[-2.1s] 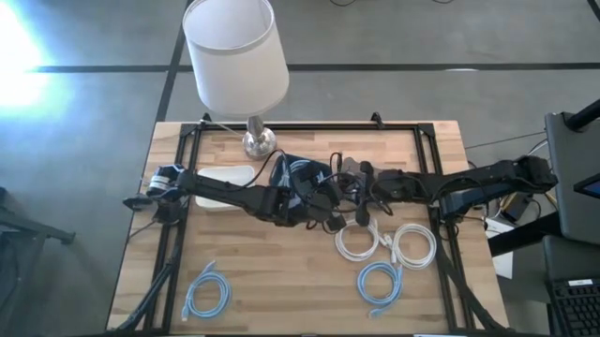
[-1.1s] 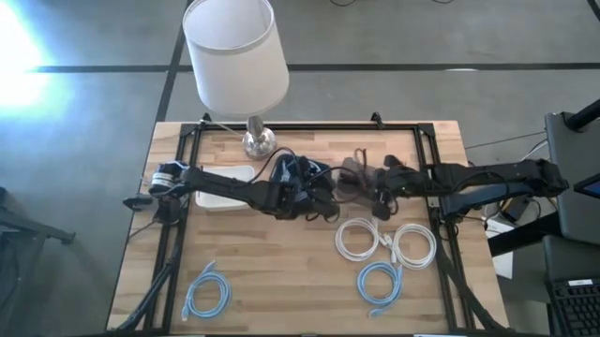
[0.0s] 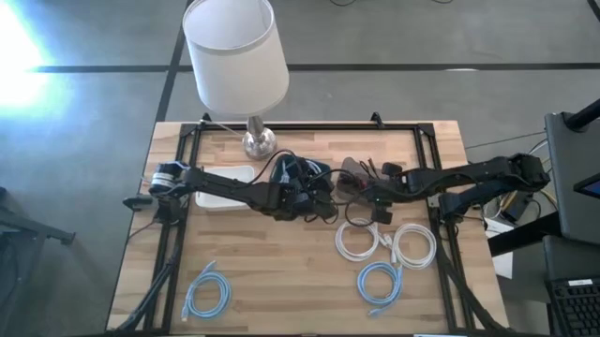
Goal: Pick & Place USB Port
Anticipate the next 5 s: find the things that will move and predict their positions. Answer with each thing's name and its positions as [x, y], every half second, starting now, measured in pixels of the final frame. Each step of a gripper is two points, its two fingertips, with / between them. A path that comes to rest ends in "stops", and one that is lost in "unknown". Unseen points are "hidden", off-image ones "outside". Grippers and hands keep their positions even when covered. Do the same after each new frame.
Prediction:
coiled blue cable: [206, 293] [206, 293] [206, 293] [206, 293] [206, 293] [207, 292] [214, 288] [239, 276] [264, 238] [285, 206] [288, 198]
robot's left gripper: [323, 172]/[329, 180] [320, 174]/[325, 182] [310, 184]/[315, 193] [270, 223]/[273, 232] [219, 268]/[223, 276] [203, 279]/[207, 285] [206, 275]/[209, 278] [234, 265]/[235, 266] [270, 217]/[271, 218] [272, 191]/[274, 193] [272, 188]/[273, 190]
robot's right gripper: [375, 195]/[375, 194] [373, 196]/[374, 190] [372, 195]/[374, 188] [359, 202]/[360, 194] [356, 205]/[356, 198] [356, 206]/[356, 199] [356, 206]/[356, 199] [336, 201]/[337, 194] [322, 206]/[323, 200] [299, 211]/[300, 204] [294, 202]/[297, 194]

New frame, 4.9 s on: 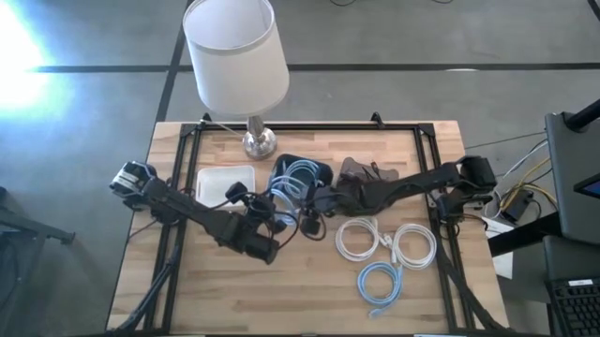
coiled blue cable: [288, 198] [289, 194] [293, 190] [299, 182] [301, 183] [300, 186] [300, 187] [301, 187] [301, 183] [300, 172] [300, 170]
robot's right gripper: [295, 201]/[297, 193] [298, 197]/[298, 197] [302, 191]/[302, 191] [315, 176]/[315, 176] [314, 176]/[314, 176] [318, 161]/[320, 156] [317, 177]/[318, 173] [303, 212]/[303, 210] [300, 195]/[300, 195] [314, 164]/[314, 164] [316, 169]/[316, 169]

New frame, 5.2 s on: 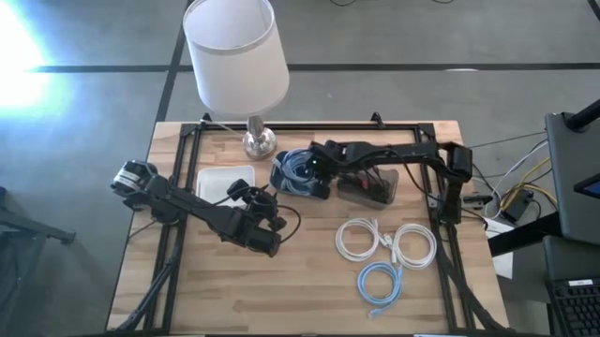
coiled white cable: [358, 240] [358, 240] [358, 240] [358, 240] [358, 240] [358, 240] [355, 240] [353, 240] [345, 244] [331, 242] [318, 237]
robot's left gripper: [268, 185]/[275, 192] [268, 187]/[275, 194] [268, 187]/[275, 194] [268, 186]/[275, 193] [269, 186]/[275, 193] [269, 184]/[276, 190] [268, 181]/[275, 188] [268, 181]/[275, 188] [271, 186]/[278, 193] [299, 215]/[303, 224] [303, 218]/[308, 226]
robot's right gripper: [317, 175]/[317, 175] [332, 195]/[332, 195] [356, 206]/[356, 206] [352, 207]/[352, 207] [349, 207]/[349, 207] [348, 213]/[348, 208] [351, 232]/[349, 223] [347, 229]/[345, 221] [341, 227]/[341, 227] [318, 222]/[318, 221] [311, 220]/[311, 220]

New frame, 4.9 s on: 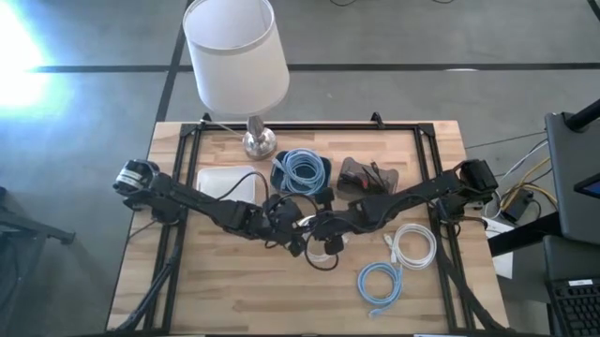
coiled white cable: [319, 238] [317, 236] [312, 234] [290, 229] [251, 202] [229, 185] [223, 187] stops
robot's left gripper: [304, 217]/[308, 225] [303, 220]/[307, 227] [303, 222]/[304, 223] [285, 220]/[285, 220] [242, 192]/[242, 192] [217, 174]/[217, 175] [219, 177]/[220, 179] [222, 171]/[225, 178] [226, 166]/[232, 174] [248, 164]/[255, 172] [251, 167]/[258, 175]
robot's right gripper: [311, 220]/[311, 220] [312, 220]/[312, 220] [312, 222]/[312, 219] [318, 223]/[318, 214] [321, 221]/[321, 213] [320, 221]/[319, 214] [319, 221]/[319, 213] [319, 221]/[319, 214] [329, 220]/[330, 213] [370, 214]/[373, 209] [395, 232]/[401, 229]

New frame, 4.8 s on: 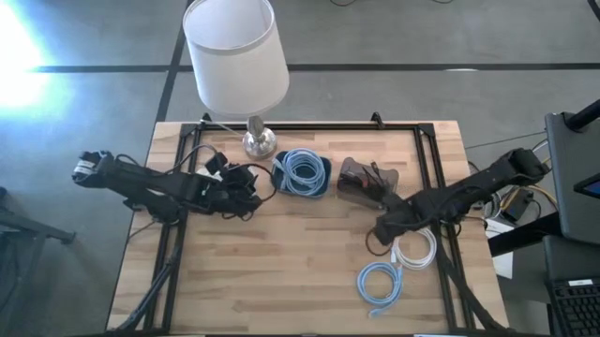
coiled white cable: [412, 246] [412, 246] [405, 242] [396, 225] [369, 221] [342, 217] [328, 220] [325, 218] [324, 217] [322, 217] [321, 224]
robot's left gripper: [250, 166]/[257, 174] [252, 168]/[259, 176] [252, 168]/[259, 176] [252, 168]/[259, 176] [260, 174]/[266, 182] [298, 207]/[298, 219] [318, 212]/[317, 221] [313, 221]/[311, 230] [312, 217]/[310, 226] stops
robot's right gripper: [389, 226]/[394, 223] [396, 237]/[403, 234] [384, 233]/[391, 233] [381, 232]/[383, 232] [353, 244]/[353, 244] [341, 232]/[341, 232] [325, 234]/[325, 234] [325, 232]/[325, 231] [325, 230]/[325, 230] [323, 227]/[323, 227] [318, 237]/[318, 237]

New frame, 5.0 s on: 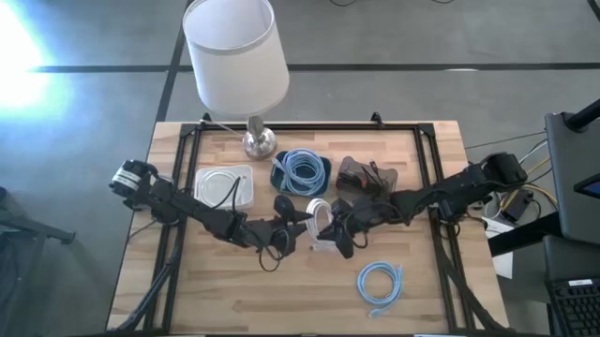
coiled white cable: [321, 224] [312, 230] [314, 242] [286, 218] [248, 195] [229, 186] stops
robot's left gripper: [312, 215]/[311, 223] [314, 224]/[312, 232] [308, 227]/[308, 228] [282, 205]/[282, 207] [230, 171]/[231, 173] [211, 176]/[213, 177] [208, 180]/[214, 185] [216, 173]/[224, 179] [254, 166]/[261, 175] [258, 167]/[265, 175] [262, 170]/[268, 178]
robot's right gripper: [318, 237]/[318, 237] [316, 238]/[316, 237] [322, 236]/[322, 230] [334, 221]/[334, 215] [331, 225]/[331, 220] [331, 226]/[331, 220] [331, 225]/[331, 221] [332, 226]/[333, 221] [355, 240]/[356, 234] [375, 257]/[376, 251] [374, 274]/[373, 268]

